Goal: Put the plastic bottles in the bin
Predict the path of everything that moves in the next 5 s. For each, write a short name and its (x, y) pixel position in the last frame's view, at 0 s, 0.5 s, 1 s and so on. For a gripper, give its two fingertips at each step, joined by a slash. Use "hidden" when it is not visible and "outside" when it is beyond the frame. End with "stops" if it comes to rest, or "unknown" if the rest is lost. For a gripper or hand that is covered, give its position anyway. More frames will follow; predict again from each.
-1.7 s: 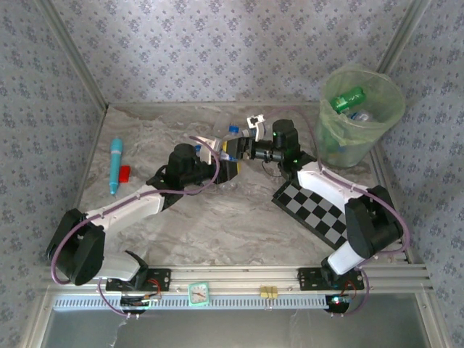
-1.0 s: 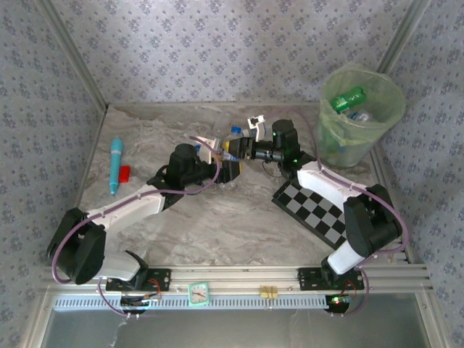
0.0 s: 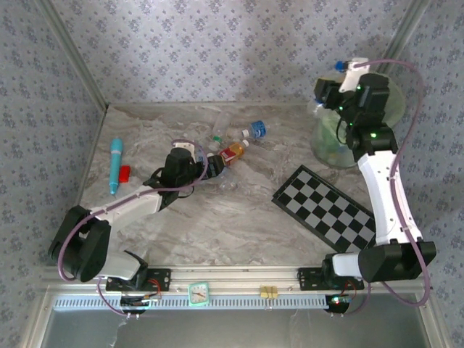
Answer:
clear bottle with blue cap and blue label: (326, 89) (341, 90) (357, 90) (356, 100) (352, 109) hidden (352, 109) stops
pale blue bottle with blue cap: (201, 165) (201, 165) (201, 165) (201, 165) (201, 165) (201, 165) (201, 165) (201, 165) (200, 165) (196, 162) (206, 148)
robot's left gripper: (200, 164)/(220, 160) (200, 165)/(221, 160) (199, 168)/(220, 163) (198, 168)/(219, 163) (193, 168)/(215, 162) (179, 170)/(201, 160) (183, 171)/(204, 162) (187, 174)/(207, 167) (189, 179)/(206, 175) (191, 178)/(203, 175) (203, 160)/(214, 159)
robot's right gripper: (321, 80)/(338, 81) (370, 64)/(384, 72) (366, 78)/(374, 88) (368, 75)/(376, 93) (378, 73)/(390, 92) (319, 94)/(340, 106) (269, 128)/(292, 133) (251, 147)/(273, 151) (248, 146)/(269, 150) (245, 147)/(266, 151) (230, 145)/(248, 146)

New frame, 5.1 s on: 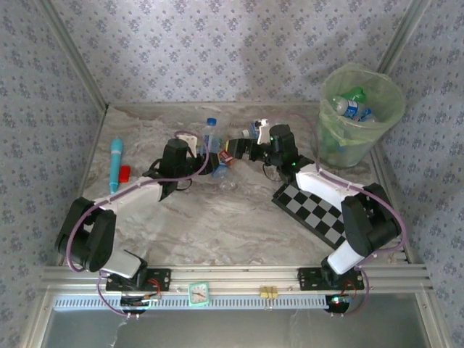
pale blue bottle with blue cap: (208, 145) (226, 149) (231, 154) (244, 143) (296, 99) (352, 86) (356, 100) (360, 113) stops
robot's left gripper: (206, 159)/(217, 158) (221, 163)/(232, 166) (226, 166)/(236, 170) (207, 159)/(230, 161) (190, 163)/(214, 160) (188, 165)/(212, 161) (190, 167)/(213, 163) (189, 167)/(213, 163) (190, 168)/(214, 163) (199, 174)/(222, 169) (209, 176)/(232, 171)
robot's right gripper: (228, 144)/(245, 145) (222, 146)/(237, 146) (224, 145)/(233, 146) (236, 143)/(246, 144) (288, 87)/(303, 86) (356, 69)/(375, 71) (376, 86)/(393, 90) (367, 99)/(388, 105) (365, 84)/(397, 91) (316, 98)/(345, 102) (267, 138)/(292, 139)

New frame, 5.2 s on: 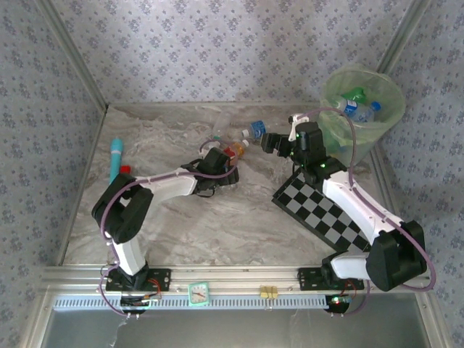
clear bottle with white cap and blue label: (221, 172) (221, 172) (218, 173) (212, 171) (212, 152) (220, 146) (225, 148) (229, 147) (268, 122) (332, 86) (361, 80)
robot's left gripper: (209, 179)/(232, 174) (206, 181)/(228, 177) (207, 184)/(224, 181) (204, 185)/(218, 182) (207, 162)/(220, 161) (219, 155)/(230, 157) (225, 159)/(235, 161) (220, 156)/(238, 160) (179, 164)/(198, 154) (177, 173)/(196, 161) (181, 172)/(200, 160)
robot's right gripper: (266, 136)/(291, 137) (265, 137)/(290, 139) (264, 137)/(289, 139) (263, 138)/(287, 140) (244, 133)/(263, 133) (225, 139)/(241, 136) (219, 140)/(230, 139) (221, 139)/(229, 138) (262, 111)/(273, 111) (337, 69)/(352, 74) (370, 68)/(384, 76)

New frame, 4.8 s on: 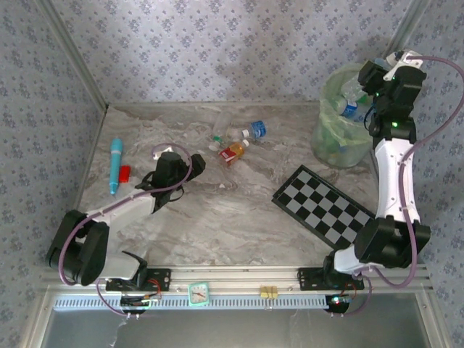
clear bottle with white cap and blue label: (364, 80) (357, 81) (362, 91) (364, 95) (361, 93) stops
orange drink bottle with red label: (233, 152) (233, 152) (233, 152) (233, 152) (233, 152) (233, 152) (234, 152) (234, 152) (234, 153) (237, 143) (243, 142)
robot's left gripper: (180, 172)/(199, 160) (181, 172)/(200, 160) (182, 172)/(201, 161) (184, 169)/(203, 158) (202, 149)/(222, 144) (212, 144)/(232, 147) (218, 151)/(235, 156) (224, 160)/(239, 164) (227, 161)/(237, 164) (233, 154)/(242, 155) (240, 152)/(249, 153)
robot's right gripper: (371, 64)/(386, 72) (359, 70)/(372, 78) (356, 69)/(372, 82) (368, 69)/(390, 83) (325, 88)/(350, 97) (268, 138)/(291, 141) (264, 138)/(287, 142) (264, 140)/(287, 143) (265, 139)/(288, 143) (256, 129)/(273, 135) (241, 136)/(254, 141)

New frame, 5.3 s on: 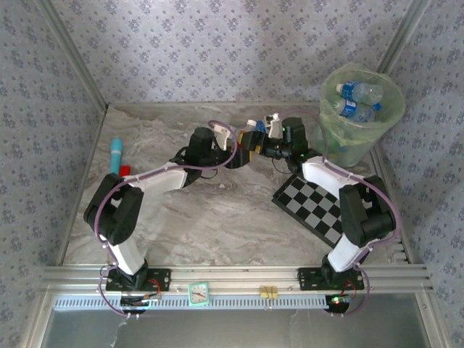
orange drink bottle with red label: (246, 142) (262, 124) (278, 106) (326, 92) (345, 93) (346, 97) (339, 101) hidden hidden hidden (336, 102)
robot's left gripper: (243, 153)/(251, 154) (240, 153)/(253, 155) (227, 150)/(245, 153) (210, 152)/(230, 150) (204, 157)/(224, 153) (204, 159)/(223, 154) (203, 158)/(223, 153) (202, 158)/(221, 153) (198, 159)/(219, 154) (195, 138)/(217, 135) (202, 142)/(222, 143)
robot's right gripper: (239, 139)/(249, 143) (240, 138)/(247, 141) (263, 114)/(273, 115) (319, 88)/(334, 89) (340, 93)/(354, 96) (338, 97)/(353, 100) (331, 90)/(355, 94) (328, 85)/(342, 88) (327, 88)/(342, 92) (291, 99)/(319, 99) (268, 127)/(294, 127)

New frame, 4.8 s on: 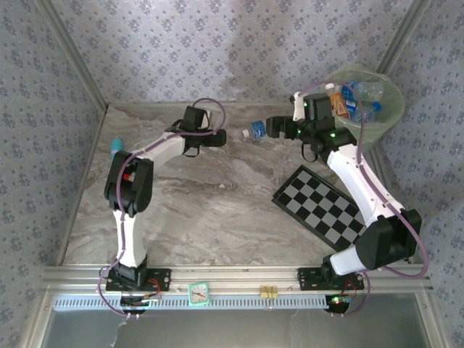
clear bottle with green band: (220, 130) (220, 130) (219, 130) (228, 132) (238, 133) (251, 131) (282, 115) (313, 109) (345, 105) (363, 102) (368, 103)
robot's left gripper: (201, 137)/(222, 137) (206, 144)/(223, 145) (211, 146)/(220, 146) (217, 141)/(224, 141) (233, 146)/(240, 147) (240, 152)/(247, 155) (227, 144)/(247, 149) (219, 147)/(239, 150) (215, 147)/(236, 149) stops
robot's right gripper: (271, 123)/(296, 122) (268, 128)/(293, 128) (268, 126)/(293, 127) (254, 125)/(275, 128) (240, 121)/(257, 125) (243, 120)/(252, 123) (269, 108)/(279, 110) (366, 75)/(382, 80) (378, 78)/(392, 86) (360, 91)/(374, 101) (380, 80)/(401, 93)

